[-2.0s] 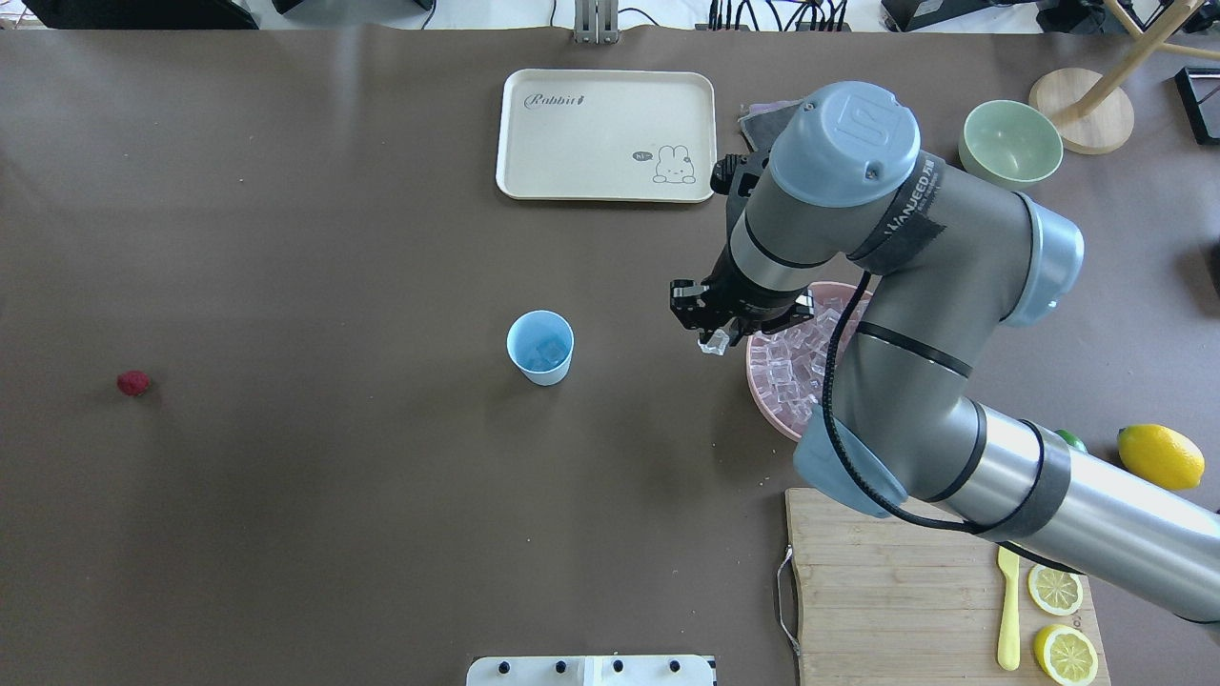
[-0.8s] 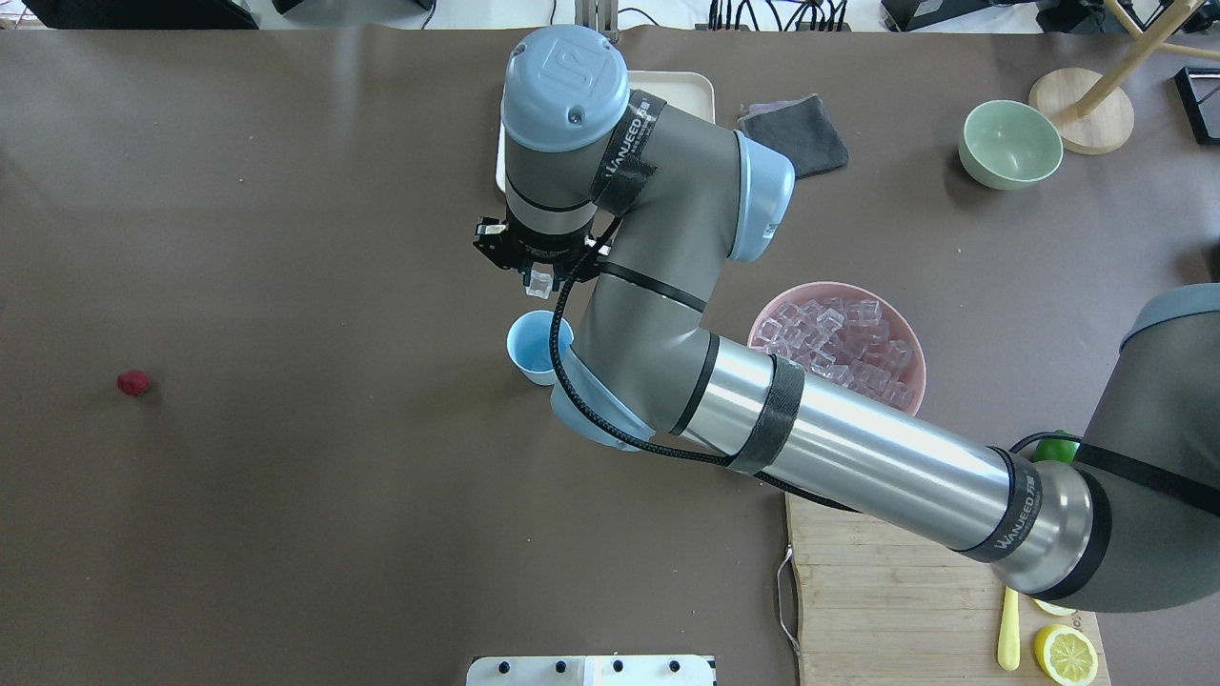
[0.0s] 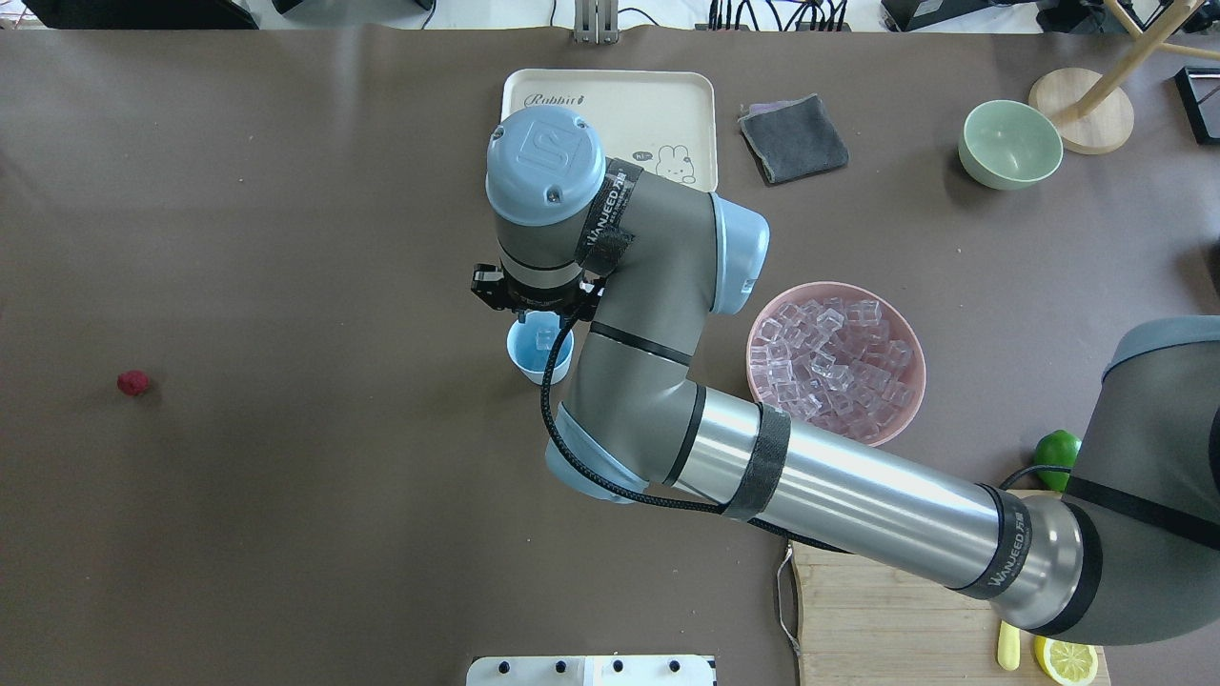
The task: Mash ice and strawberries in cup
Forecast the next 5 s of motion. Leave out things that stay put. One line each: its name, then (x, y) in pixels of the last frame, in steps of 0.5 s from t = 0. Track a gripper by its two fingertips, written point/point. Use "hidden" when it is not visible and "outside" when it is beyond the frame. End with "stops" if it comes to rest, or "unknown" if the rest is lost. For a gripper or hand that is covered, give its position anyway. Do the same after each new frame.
robot's left gripper: outside outside outside outside/(4, 218) (33, 273)/(103, 280) (90, 331)/(157, 337) (102, 354)/(166, 361) (106, 357)/(161, 363) (127, 364)/(154, 365) (145, 365)/(156, 366) (130, 362)/(172, 364)
robot's right gripper: (527, 313)/(560, 317) (559, 266)/(638, 278) (836, 195)/(911, 191) (1097, 150)/(1162, 131) outside outside outside outside outside outside outside

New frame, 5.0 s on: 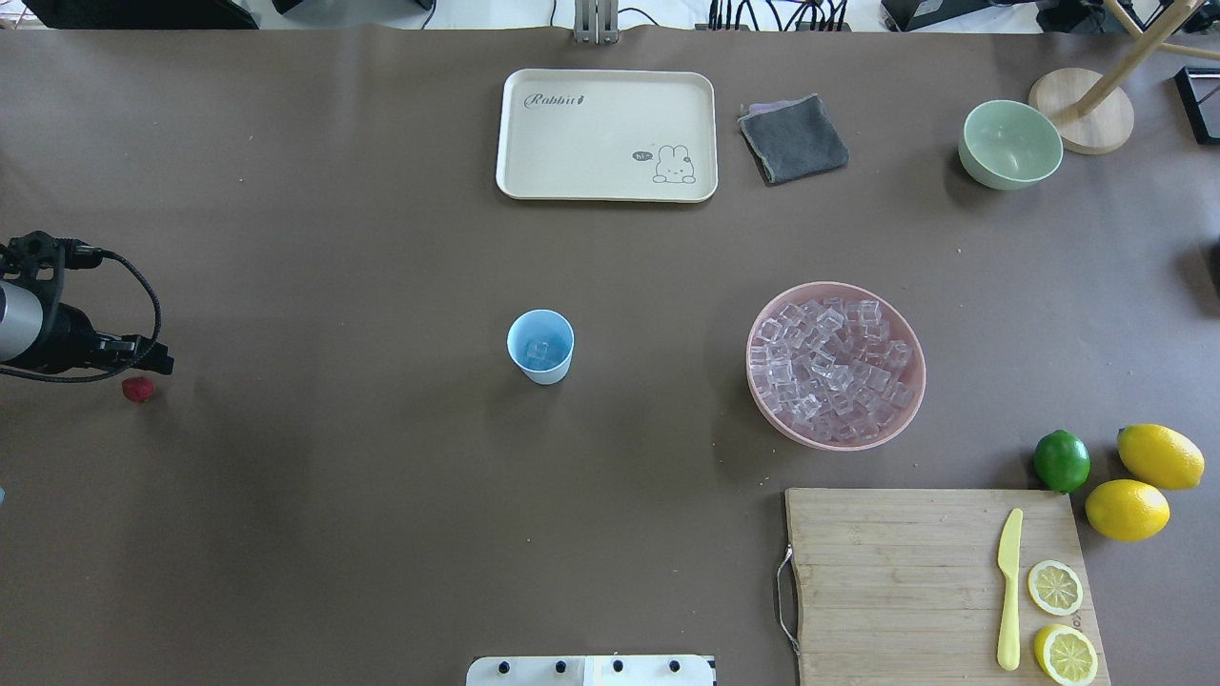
red strawberry: (137, 389) (139, 391) (141, 390) (155, 387) (231, 364) (369, 325) (482, 322) (547, 350) (540, 338) stops
robot's left gripper: (130, 362)/(172, 364) (120, 370)/(170, 373) (119, 381)/(169, 384) (144, 385)/(168, 386) (228, 358)/(249, 360) (371, 319)/(392, 320) (483, 320)/(506, 319) (541, 348)/(565, 349) (531, 329)/(554, 329) (526, 323)/(549, 323) (523, 314)/(547, 313)

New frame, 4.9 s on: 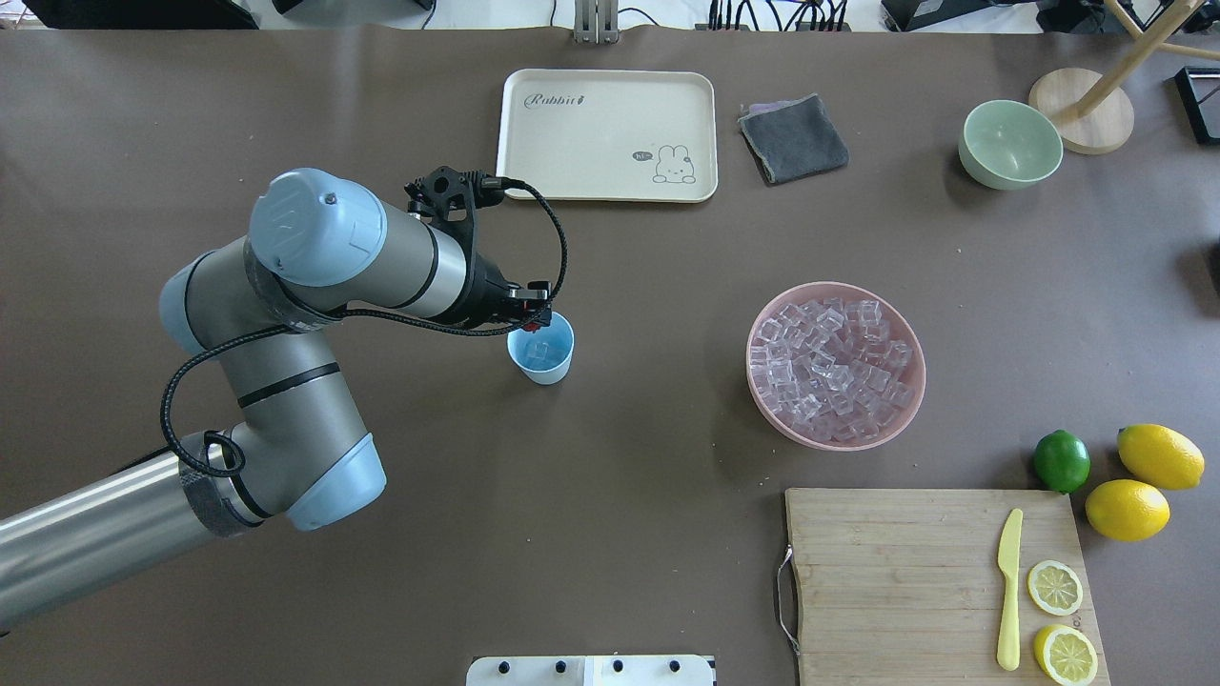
red strawberry: (532, 320) (546, 357) stops
robot's left gripper: (524, 317)/(548, 316) (498, 313)/(559, 308) (407, 334)/(473, 327) (226, 301)/(293, 296) (27, 257)/(98, 261) outside outside outside outside outside outside

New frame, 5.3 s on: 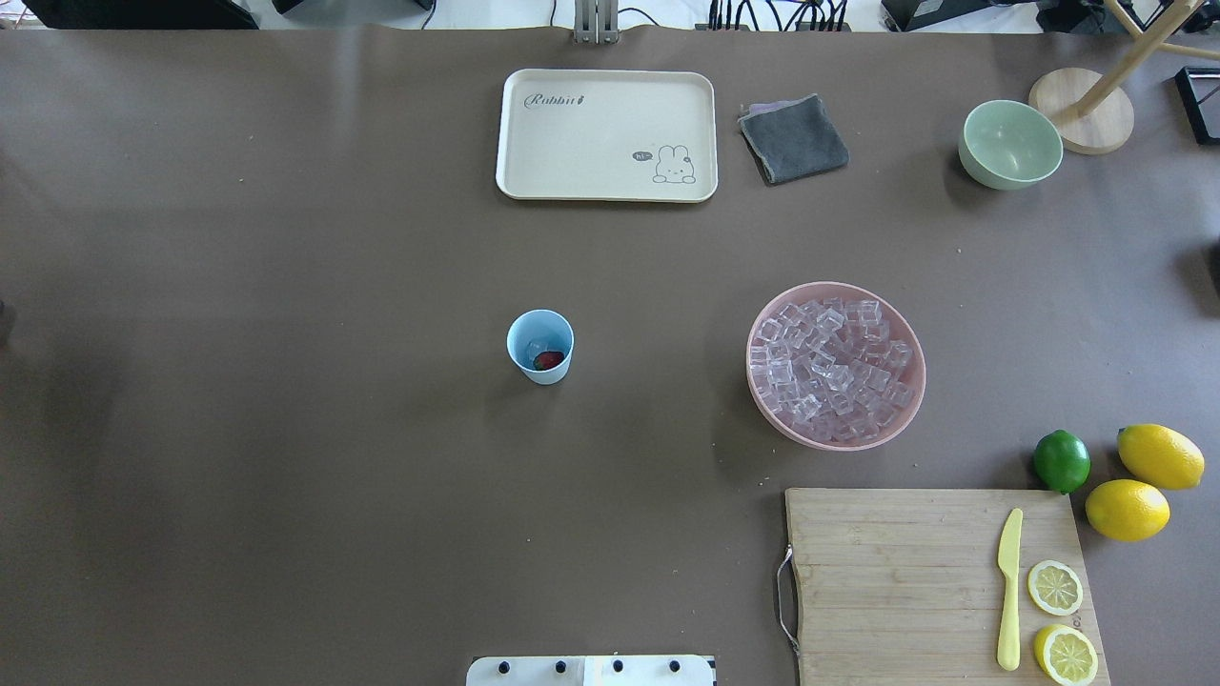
steel muddler with black tip: hidden (10, 316) (140, 241) (282, 160) (405, 131) (466, 136) (535, 200) (545, 225) (537, 238) (530, 252) (534, 274)
robot's left gripper: outside/(1, 337) (20, 293)/(37, 298) (158, 150)/(174, 156) (321, 64)/(337, 70) (423, 84)/(440, 83) (506, 85)/(524, 88) (555, 152)/(573, 164) (544, 189)/(560, 203) (534, 217)/(548, 230) (528, 205)/(543, 219) (535, 228)/(549, 242)

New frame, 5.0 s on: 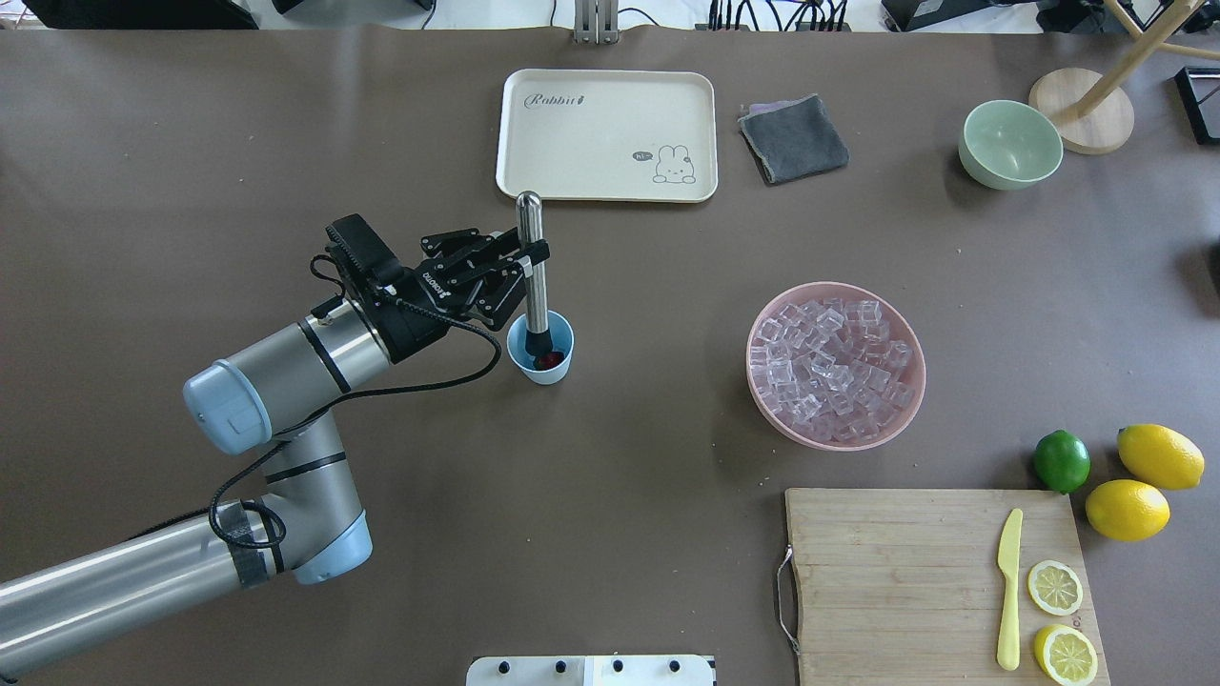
steel muddler with black tip: (534, 274) (473, 220) (395, 182) (211, 269) (116, 316) (48, 321) (28, 334) (35, 350) stops
robot's left gripper: (535, 228)/(549, 242) (526, 121)/(544, 130) (407, 132)/(425, 130) (214, 231)/(232, 223) (141, 287)/(158, 282) (51, 282)/(70, 280) (42, 293)/(61, 292) (47, 311)/(83, 311) (73, 284)/(132, 286) (72, 197)/(134, 197) outside/(46, 100)

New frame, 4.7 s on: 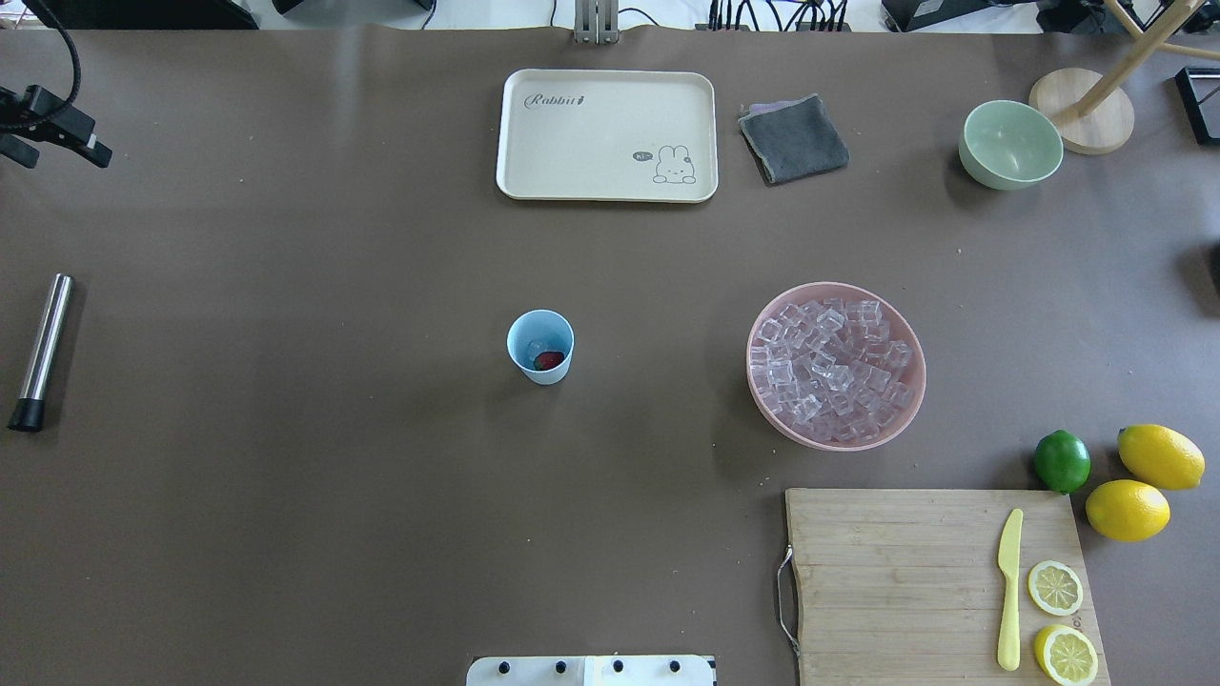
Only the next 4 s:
robot's left gripper: (37, 149)/(104, 150) outside/(4, 79) outside outside outside outside outside stops

